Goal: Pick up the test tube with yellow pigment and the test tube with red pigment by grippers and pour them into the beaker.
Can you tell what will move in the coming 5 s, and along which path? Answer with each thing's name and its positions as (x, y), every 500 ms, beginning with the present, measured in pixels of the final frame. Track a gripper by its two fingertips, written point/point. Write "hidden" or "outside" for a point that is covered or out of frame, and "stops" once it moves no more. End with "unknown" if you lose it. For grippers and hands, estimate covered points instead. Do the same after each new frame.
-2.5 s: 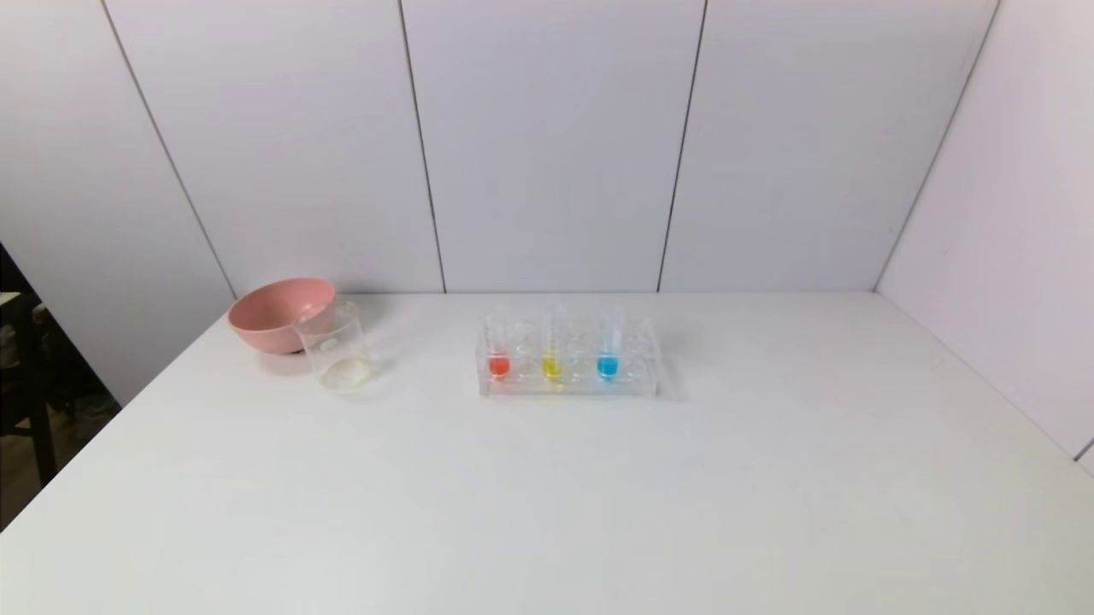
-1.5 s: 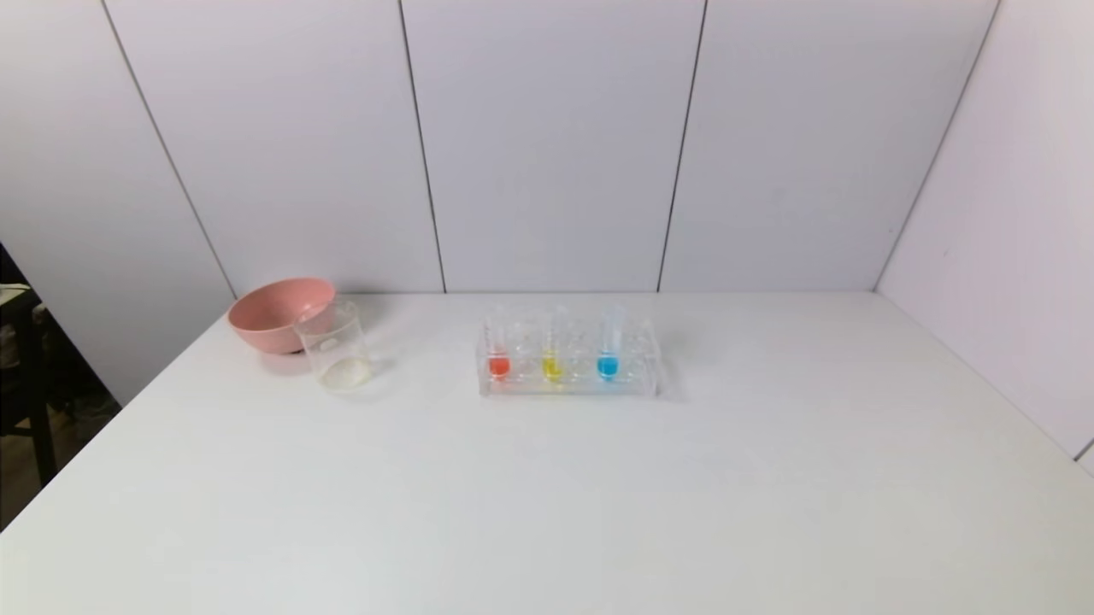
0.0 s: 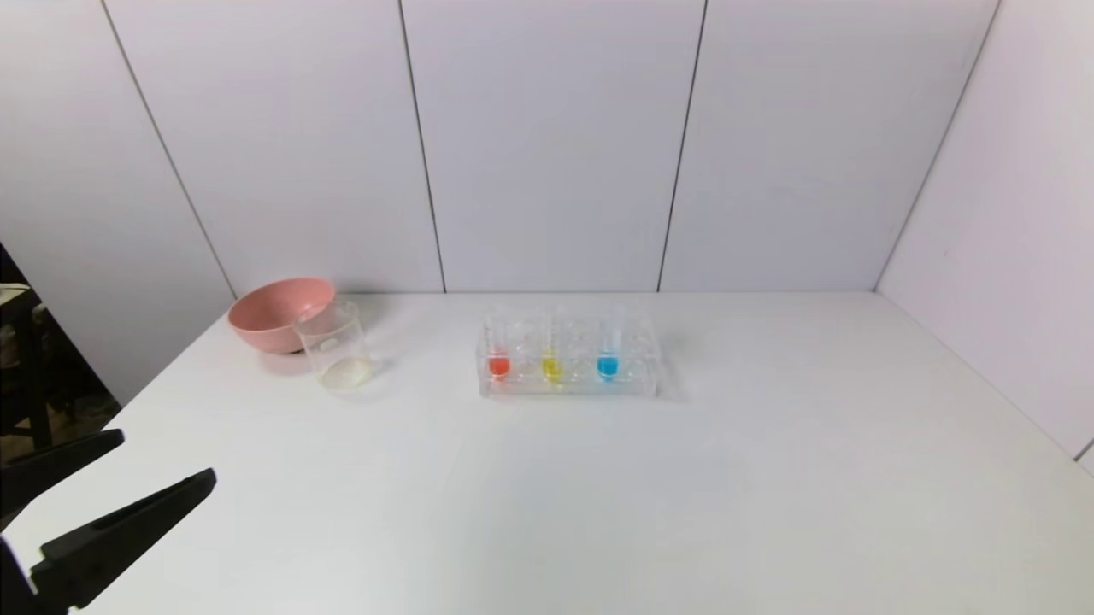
test tube with red pigment: (497, 345) (497, 345) (497, 345) (497, 345) hidden hidden hidden hidden hidden (407, 314) (309, 335)
robot's left gripper: (126, 438)/(208, 468) (312, 371)/(386, 382) (402, 352)/(483, 362) (436, 334)/(515, 337) (453, 329)/(526, 330) (454, 330)/(526, 332) (478, 327)/(510, 328) (490, 310)/(506, 311) (479, 274)/(496, 275) (419, 287)/(437, 289) (285, 303)/(302, 306)

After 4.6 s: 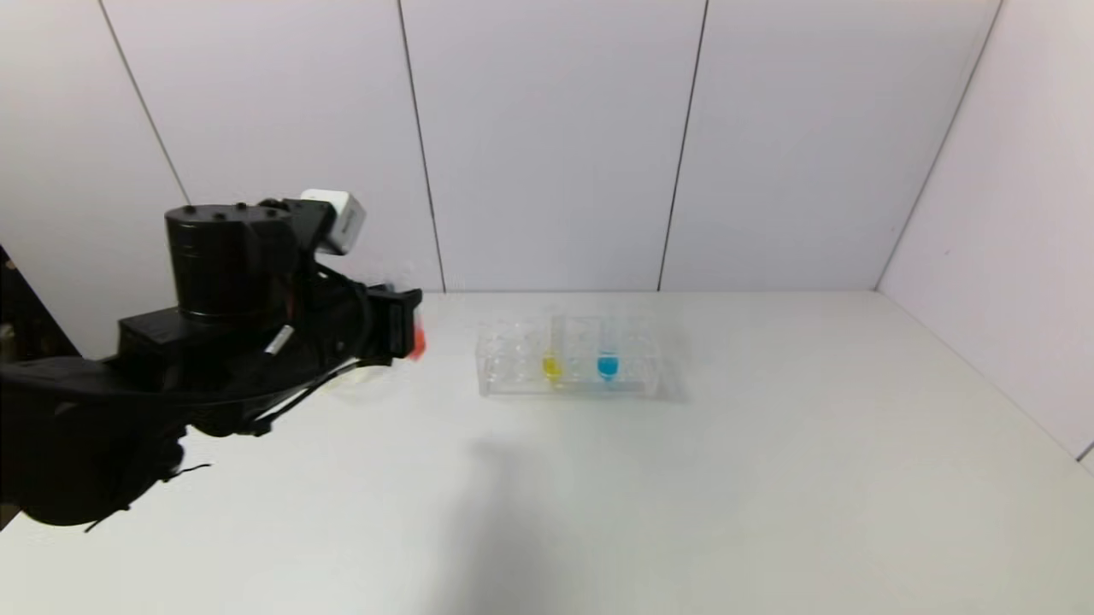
test tube with red pigment: (407, 314) (285, 340) (239, 344) (238, 323) (247, 307) (252, 302) (252, 313) (242, 314) (239, 309) (240, 305) (243, 294)
robot's left gripper: (392, 291)/(410, 293) (261, 310)/(278, 312) (228, 326)/(242, 335) (232, 303)/(245, 315) (246, 285)/(257, 298) (256, 277)/(264, 289) (260, 296)/(267, 309) (259, 295)/(265, 309) (258, 291)/(262, 306) (252, 283)/(256, 299) (256, 278)/(259, 295)

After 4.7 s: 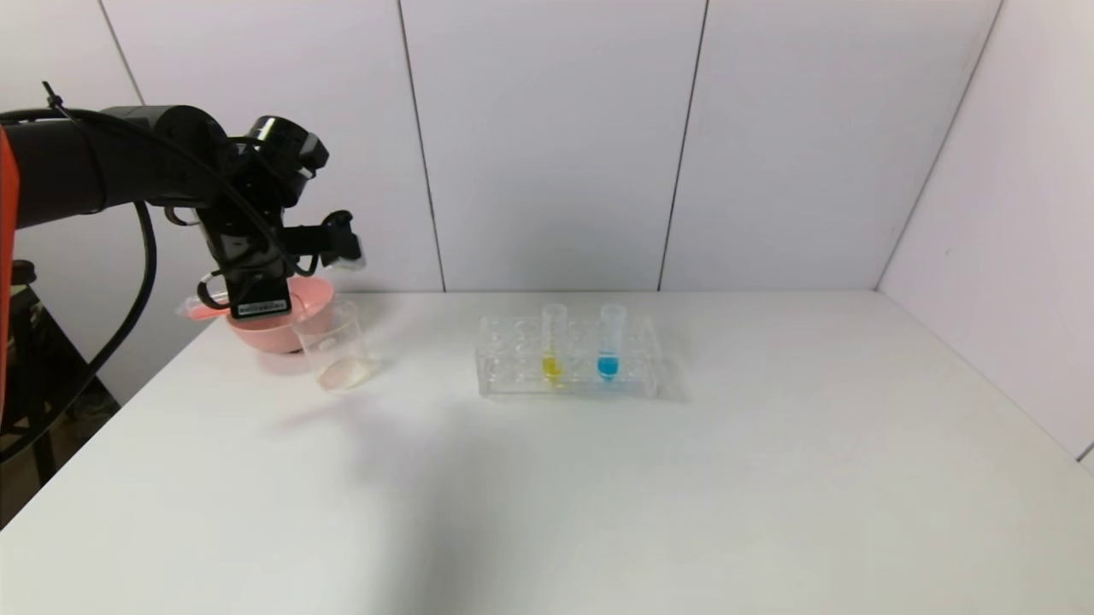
test tube with red pigment: (241, 302) (245, 290) (247, 285) (246, 277) (255, 277) (255, 273) hidden (250, 270) (263, 283) (280, 300) (294, 314)
robot's left gripper: (257, 283)/(261, 299) (257, 271)/(258, 287) (265, 268)/(264, 285) (267, 263)/(267, 280) (271, 242)/(281, 257) (250, 249)/(269, 254) (216, 198)/(237, 196) (225, 218)/(243, 215) (254, 243)/(270, 240) (246, 250)/(284, 242) (231, 249)/(304, 235)

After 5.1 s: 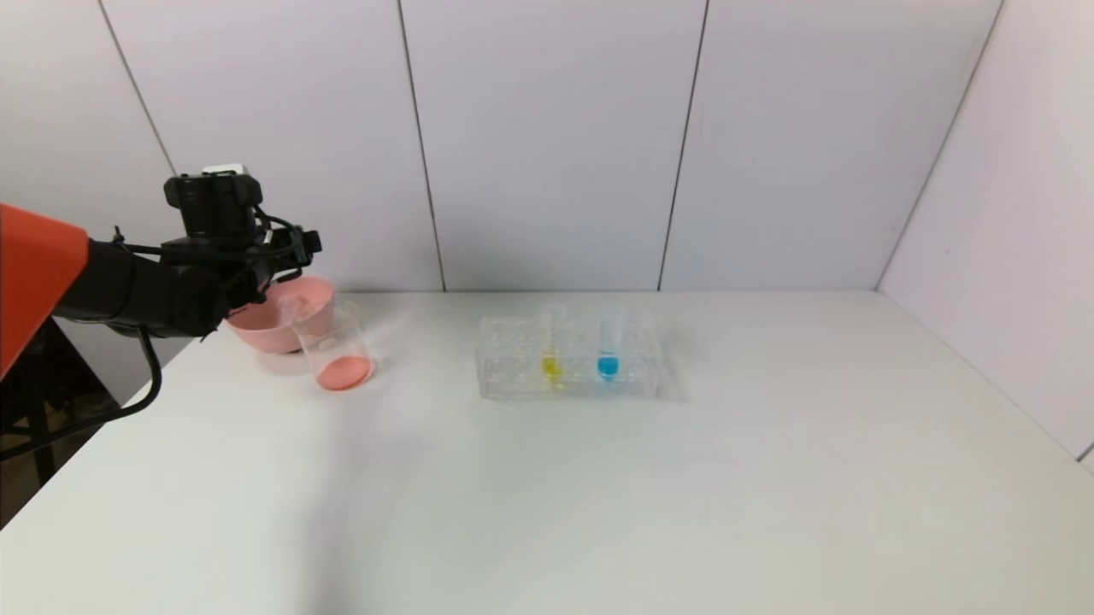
robot's left gripper: (234, 246)/(307, 233) (299, 276)/(368, 282) (421, 354)/(487, 399) (483, 336)/(570, 356) (515, 327)/(597, 332) (519, 322)/(593, 327) (519, 318)/(590, 322) (539, 321)/(571, 323) (547, 313)/(563, 315) (545, 259)/(563, 261) (517, 258)/(536, 261)

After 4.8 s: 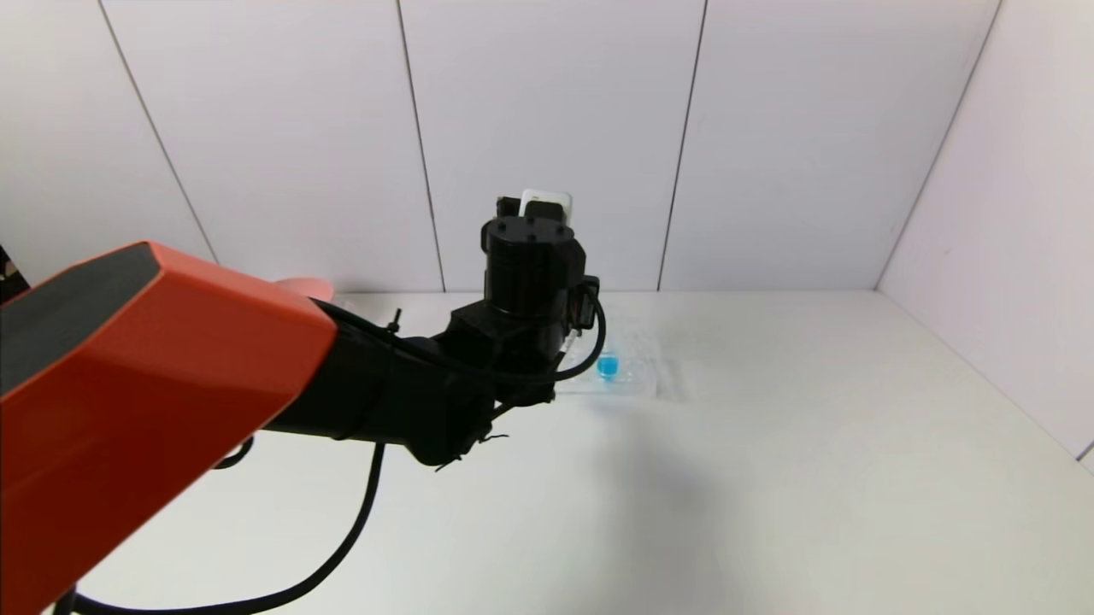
test tube with yellow pigment: hidden hidden (313, 301) (245, 316) (255, 309) (256, 312) (243, 311) stops
robot's left gripper: (540, 261)/(559, 263) (438, 258)/(456, 263) (294, 269)/(309, 274) (244, 288)/(256, 296) (261, 284)/(272, 293) (271, 289)/(280, 300) (261, 289)/(268, 301) (263, 292)/(270, 305) (273, 296)/(279, 310) (267, 294)/(272, 309) (263, 290)/(267, 306)

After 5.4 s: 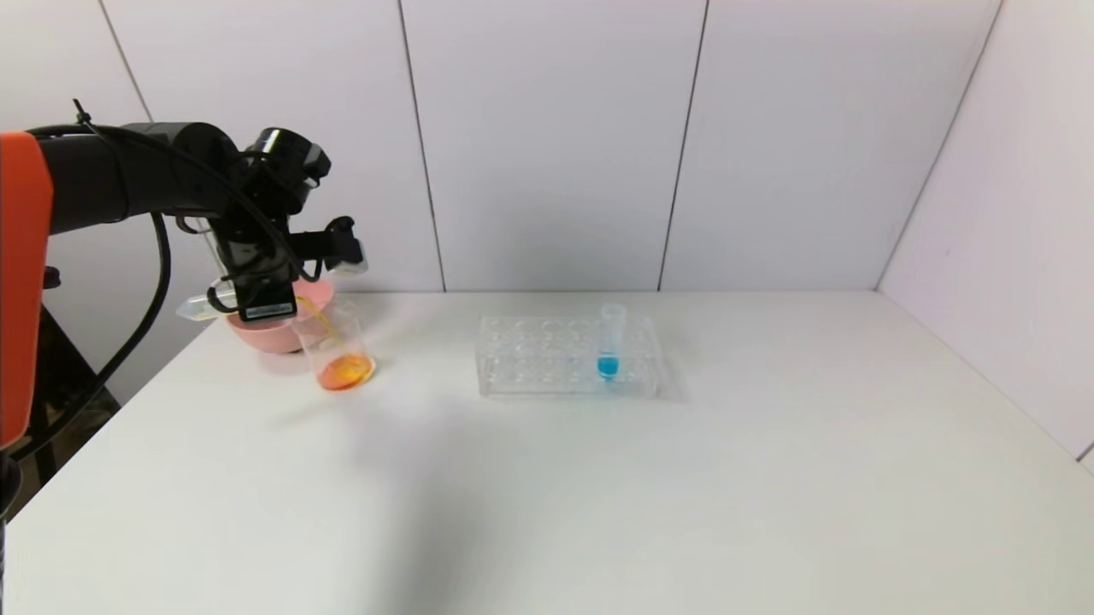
test tube with yellow pigment: (241, 302) (254, 292) (240, 285) (258, 276) (276, 272) (270, 273) (263, 273) (278, 284) (285, 291) stops
robot's left gripper: (264, 287)/(268, 302) (275, 278)/(278, 294) (260, 274)/(261, 291) (285, 262)/(293, 276) (281, 227)/(298, 232) (241, 233)/(260, 232) (228, 231)/(246, 227) (255, 240)/(271, 236) (257, 250)/(283, 244) (231, 252)/(299, 237) (257, 223)/(329, 211)

